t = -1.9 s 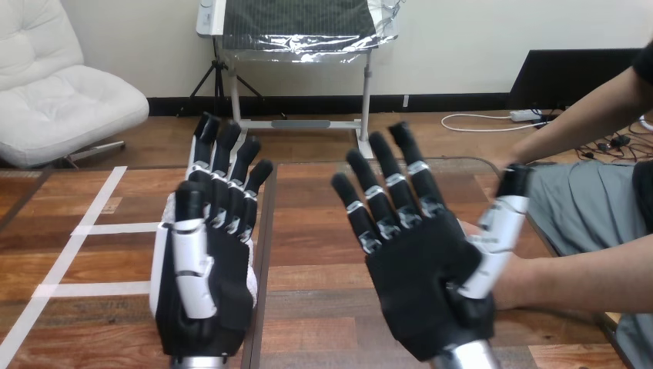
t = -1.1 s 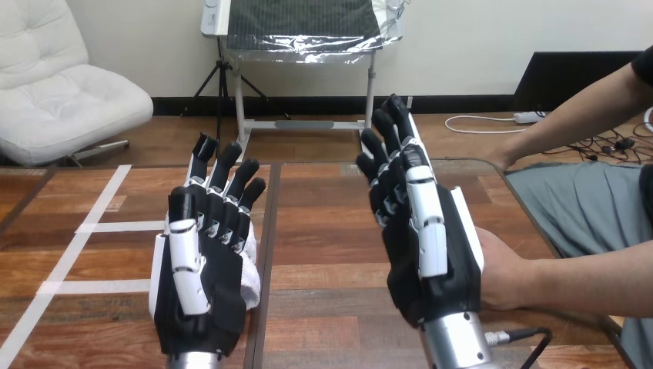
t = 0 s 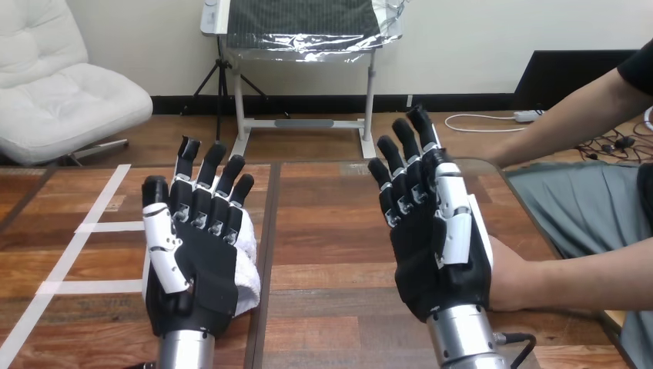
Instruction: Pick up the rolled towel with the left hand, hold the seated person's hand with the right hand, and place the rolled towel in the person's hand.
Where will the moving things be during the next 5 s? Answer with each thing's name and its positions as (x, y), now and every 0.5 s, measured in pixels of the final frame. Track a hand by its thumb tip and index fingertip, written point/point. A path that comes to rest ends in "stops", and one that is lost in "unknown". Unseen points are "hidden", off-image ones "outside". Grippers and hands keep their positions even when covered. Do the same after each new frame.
left robot hand: (154, 178)/(189, 140) (149, 174)/(189, 136) (146, 174)/(193, 137) (149, 172)/(202, 146) (150, 170)/(207, 156) (150, 170)/(205, 169) (150, 171)/(204, 176) (154, 172)/(209, 175) (164, 170)/(221, 163) (187, 173)/(223, 152) (230, 185)/(211, 143)
right robot hand: (437, 152)/(415, 108) (458, 149)/(427, 108) (471, 149)/(433, 111) (476, 150)/(423, 114) (480, 153)/(423, 128) (480, 157)/(436, 159) (480, 158)/(445, 174) (478, 156)/(446, 172) (470, 152)/(435, 161) (456, 154)/(427, 149) (434, 165)/(423, 137)

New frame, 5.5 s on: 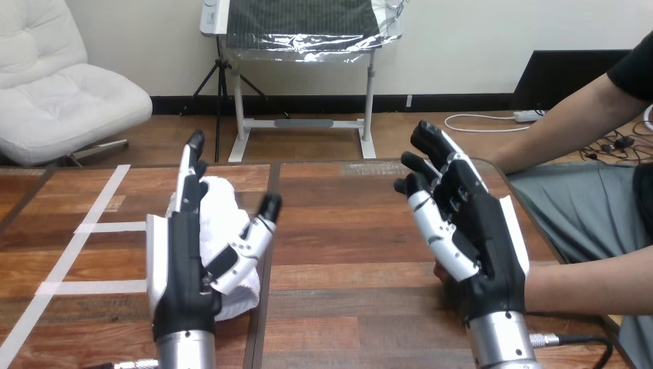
left robot hand: (273, 197)/(198, 134) (286, 230)/(210, 165) (276, 216)/(195, 154) (267, 201)/(180, 143) (269, 176)/(181, 114) (273, 154)/(185, 91) (271, 155)/(181, 99) (263, 171)/(171, 128) (261, 182)/(171, 143) (263, 192)/(178, 154) (265, 204)/(186, 175)
right robot hand: (411, 177)/(419, 125) (403, 191)/(416, 136) (397, 189)/(410, 131) (392, 188)/(404, 127) (390, 186)/(401, 122) (387, 180)/(398, 111) (384, 178)/(394, 106) (383, 178)/(391, 107) (379, 180)/(387, 109) (377, 181)/(382, 113) (374, 185)/(376, 117)

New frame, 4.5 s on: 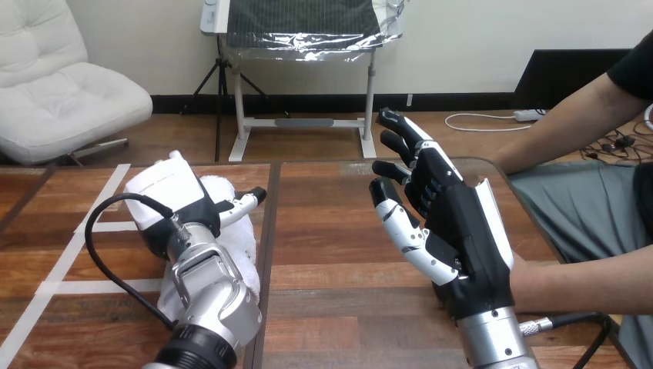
rolled white towel: (212, 249) (212, 249) (212, 250) (212, 251) (213, 251) (214, 252) (219, 254) (228, 257) (237, 260) (242, 263) (242, 265)
left robot hand: (263, 192)/(178, 154) (265, 204)/(186, 175) (266, 214)/(192, 188) (266, 212)/(194, 186) (265, 219)/(197, 189) (265, 223)/(200, 191) (264, 223)/(206, 191) (262, 225)/(216, 188) (263, 228)/(230, 189) (275, 232)/(250, 198) (275, 232)/(251, 200)
right robot hand: (377, 181)/(382, 113) (374, 185)/(376, 117) (373, 188)/(373, 122) (373, 188)/(372, 124) (371, 189)/(369, 125) (372, 189)/(368, 125) (374, 187)/(369, 124) stops

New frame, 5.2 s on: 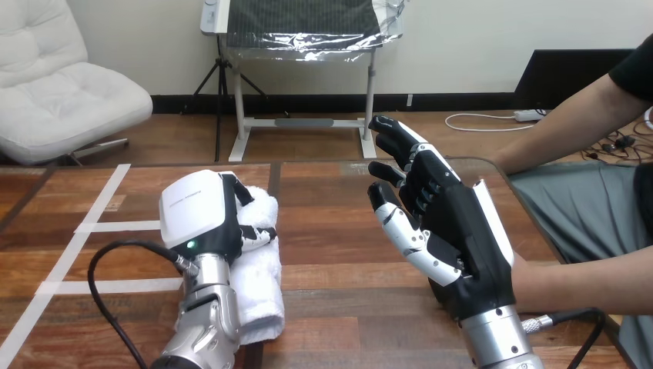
rolled white towel: (242, 265) (250, 265) (265, 266) (280, 260) (292, 248) (291, 232) (287, 216) (285, 203) (285, 195) (286, 188) (287, 185)
left robot hand: (274, 232)/(252, 201) (280, 226)/(255, 199) (284, 219)/(256, 197) (288, 210)/(257, 192) (291, 197)/(260, 183) (279, 180)/(254, 171) (264, 164)/(245, 158) (253, 150)/(240, 147) (251, 140)/(240, 136) (249, 131)/(239, 127) (248, 126)/(238, 122)
right robot hand: (375, 186)/(372, 121) (377, 186)/(373, 121) (377, 184)/(374, 120) (377, 184)/(374, 120) (377, 184)/(374, 120) (379, 184)/(376, 120) (381, 184)/(379, 120) (383, 182)/(382, 119) (386, 180)/(385, 119) (390, 177)/(389, 119) (396, 177)/(396, 117)

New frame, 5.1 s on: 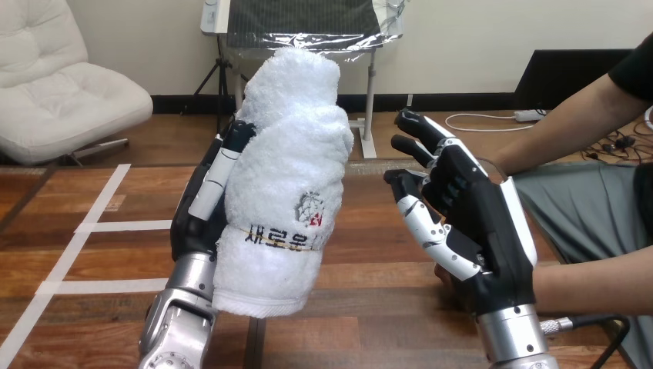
rolled white towel: (287, 184) (285, 190) (290, 207) (298, 217) (302, 219) (304, 221) (303, 220) (301, 219) (300, 218) stops
left robot hand: (248, 125)/(238, 121) (245, 128)/(236, 123) (252, 144)/(241, 140) (261, 153)/(250, 143) (266, 155)/(255, 145) (269, 156)/(258, 145) (267, 155)/(256, 145) (266, 154)/(254, 141) (263, 151)/(252, 136) (260, 150)/(250, 135) (257, 149)/(248, 134)
right robot hand: (397, 177)/(398, 116) (402, 175)/(403, 116) (418, 168)/(422, 111) (443, 175)/(456, 109) (465, 183)/(490, 108) (483, 195)/(512, 108) (494, 209)/(515, 114) (508, 244)/(517, 142) (522, 272)/(518, 175) (526, 283)/(514, 189) (532, 292)/(516, 195)

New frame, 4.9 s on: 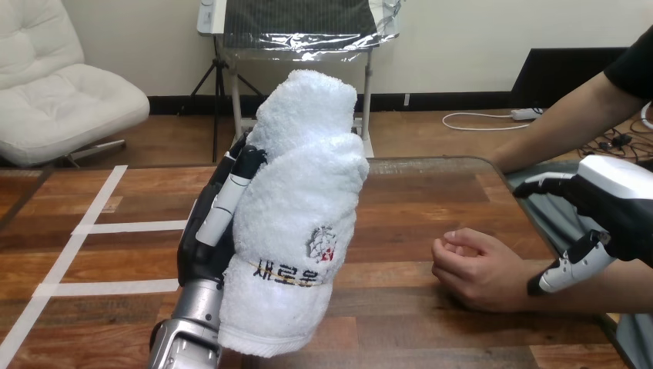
right robot hand: (531, 289)/(515, 193) (540, 303)/(520, 205) (545, 311)/(517, 215) (547, 312)/(518, 219) (553, 330)/(523, 239) (560, 339)/(530, 254) (562, 338)/(536, 253) (564, 338)/(541, 253) (567, 339)/(545, 256) stops

